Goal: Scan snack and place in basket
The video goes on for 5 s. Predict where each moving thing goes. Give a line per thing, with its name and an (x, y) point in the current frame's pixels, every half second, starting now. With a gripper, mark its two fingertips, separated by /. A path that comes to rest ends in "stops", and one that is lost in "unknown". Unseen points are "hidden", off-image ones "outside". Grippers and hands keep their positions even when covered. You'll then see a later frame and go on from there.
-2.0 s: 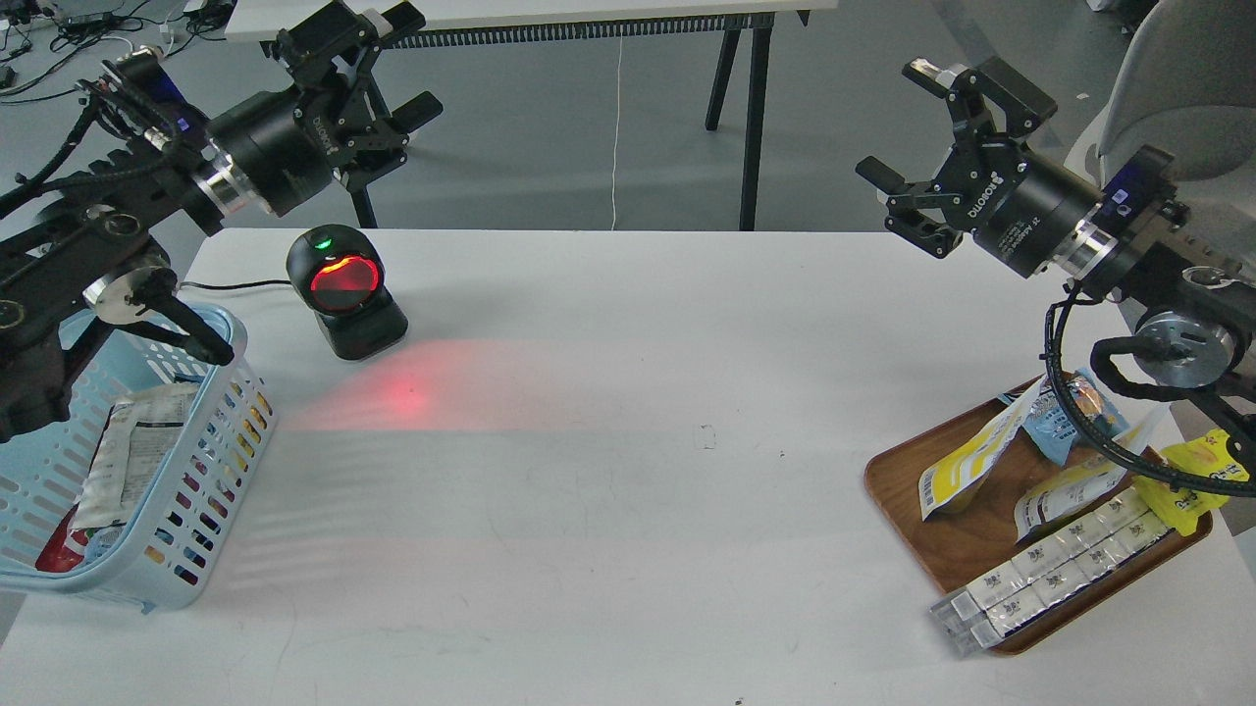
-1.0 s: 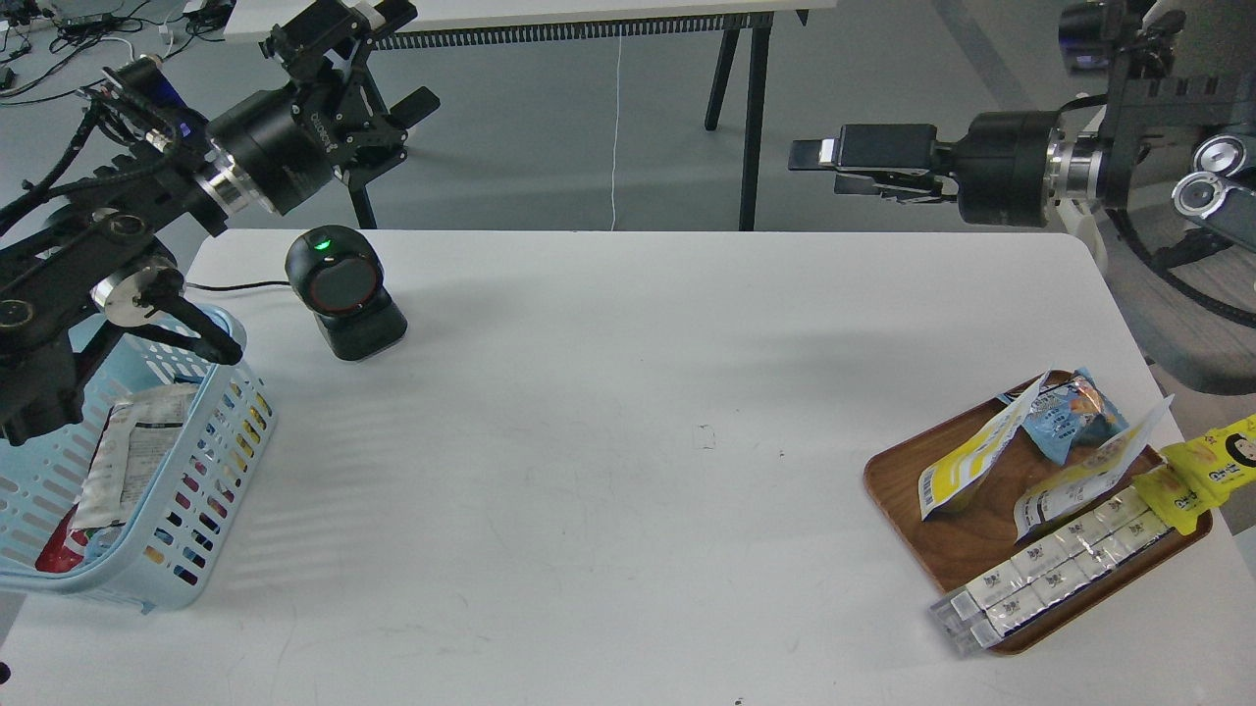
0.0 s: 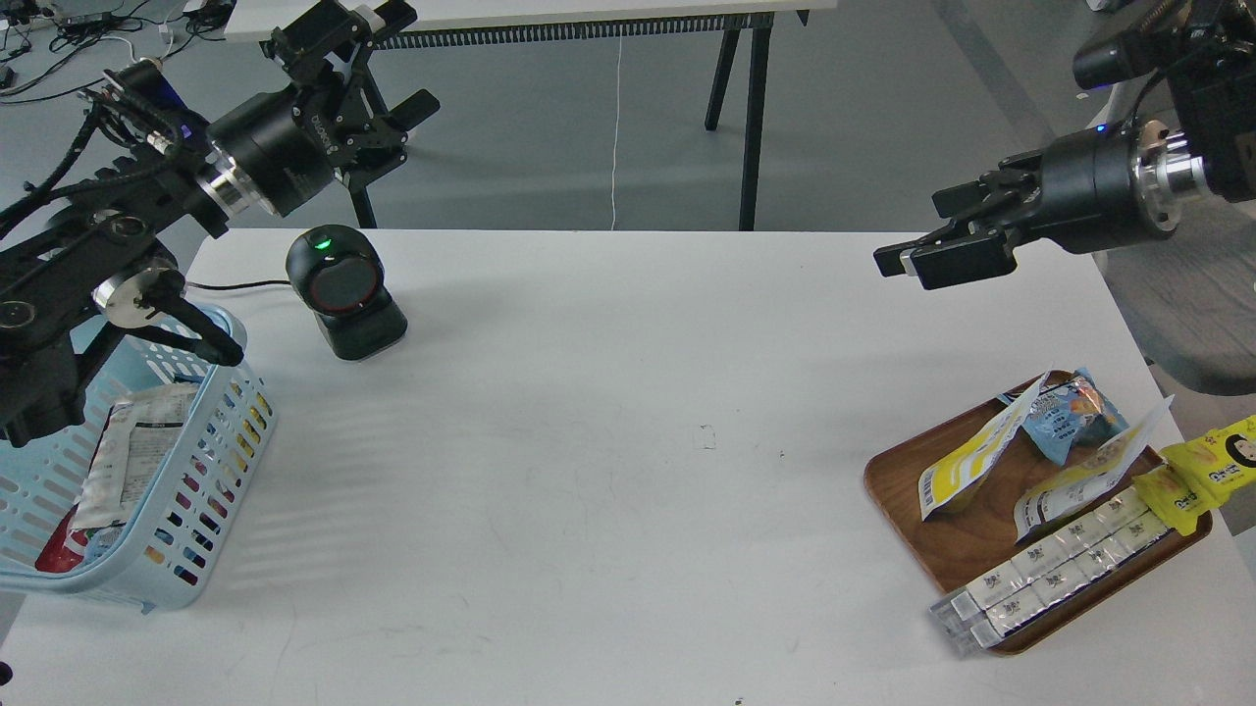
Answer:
yellow and white snack pouch: (975, 455) (975, 455) (975, 455) (975, 455) (972, 443) (965, 445) (964, 438) (966, 432) (965, 430) (955, 431) (942, 415)
robot's right gripper: (884, 261)/(937, 209) (930, 328)/(974, 252) (1042, 393)/(1081, 302) (1056, 433)/(1095, 346) (994, 440)/(1021, 356) (960, 455)/(980, 378) (960, 433)/(970, 399) (955, 400)/(956, 397) (949, 385)/(949, 385) (941, 388)/(941, 388) (934, 366)/(934, 366)

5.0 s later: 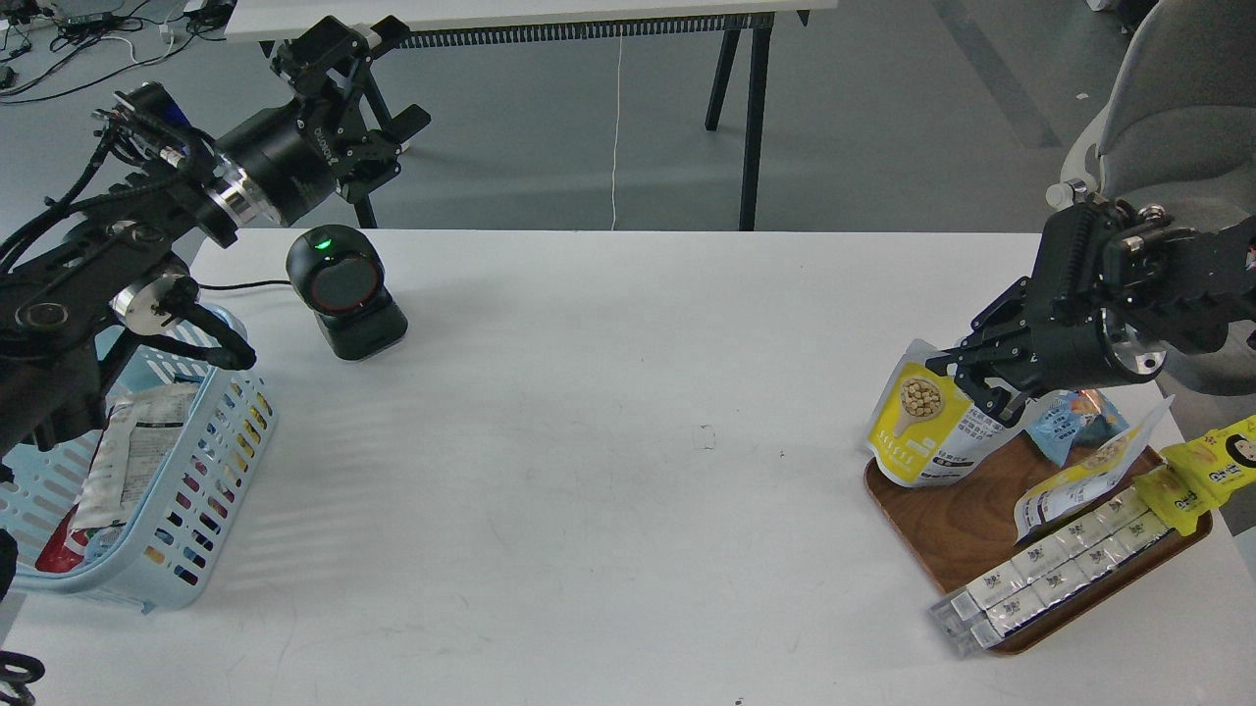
yellow and white snack pouch: (944, 416) (871, 386) (745, 382) (635, 405) (632, 440) (631, 450) stops
robot's left gripper: (414, 48)/(429, 127) (415, 49)/(430, 127) (412, 41)/(428, 120) (409, 39)/(425, 118) (411, 40)/(426, 119) (411, 39)/(427, 119) (407, 33)/(424, 113) outside/(427, 44) outside/(647, 23) (774, 352)/(730, 281) (718, 432)/(684, 362)
robot's right gripper: (934, 366)/(934, 366) (887, 349)/(887, 349) (721, 340)/(721, 340) (597, 376)/(597, 376) (599, 429)/(597, 402) (576, 438)/(578, 346) (591, 181)/(643, 123) outside outside outside/(1006, 48) outside/(991, 69)

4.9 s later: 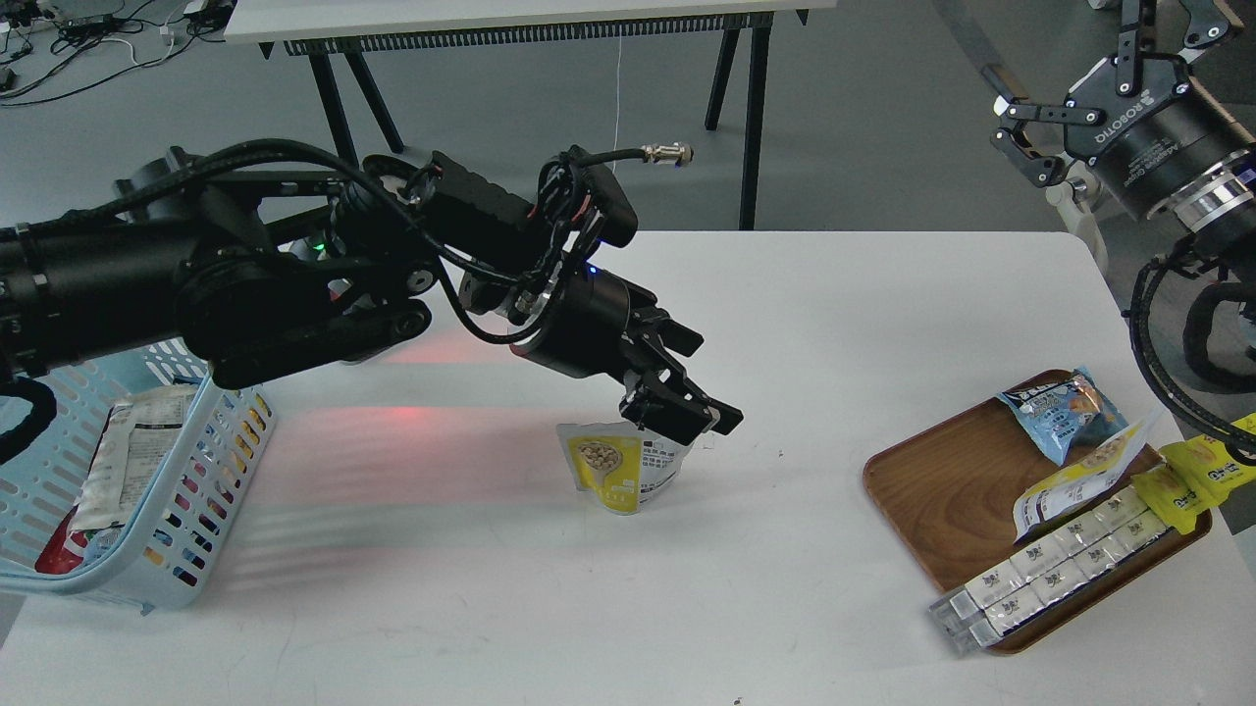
yellow and white snack pouch: (630, 459) (630, 459) (630, 459) (632, 447) (623, 399) (598, 322) (517, 309) (435, 298) (394, 276) (188, 176) (66, 216)
robot's left gripper: (723, 428)/(689, 357) (678, 442)/(648, 372) (662, 435)/(647, 402) (654, 422)/(653, 420) (648, 403)/(647, 402) (596, 279)/(596, 278) (454, 192)/(453, 191) (416, 260)/(415, 258) (405, 247)/(404, 245) (185, 130)/(183, 129) (22, 164)/(19, 163)
robot's right gripper: outside/(993, 69) outside/(993, 68) outside/(995, 65) outside/(1004, 76) outside/(1011, 84) outside/(1008, 86) outside/(1008, 83) outside/(1009, 82) outside/(1010, 83) outside/(1023, 59) outside/(1005, 54)

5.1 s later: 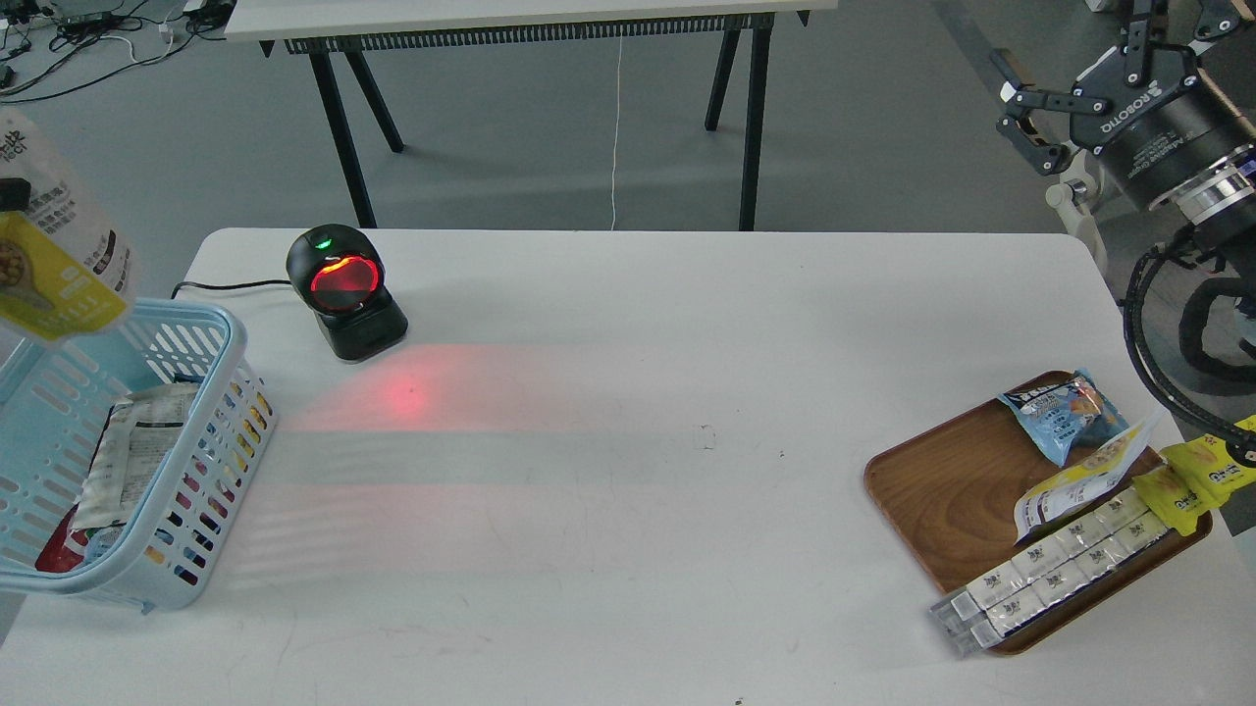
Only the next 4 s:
yellow and white snack pouch: (43, 235) (18, 343) (102, 388) (108, 398) (107, 397) (102, 395) (95, 400) stops
robot's left gripper: (17, 191)/(15, 190) (3, 306)/outside (101, 363)/(98, 361) (115, 383)/(98, 374) (135, 389)/(72, 357) (139, 363)/(61, 332) (151, 160)/(72, 146) outside/(239, 0) outside/(405, 52)
robot's right gripper: outside/(1005, 53) outside/(1017, 49) outside/(1021, 49) outside/(1021, 47) outside/(1021, 51) outside/(1019, 52) outside/(1019, 54) outside/(976, 78) (1003, 78)/(946, 168)

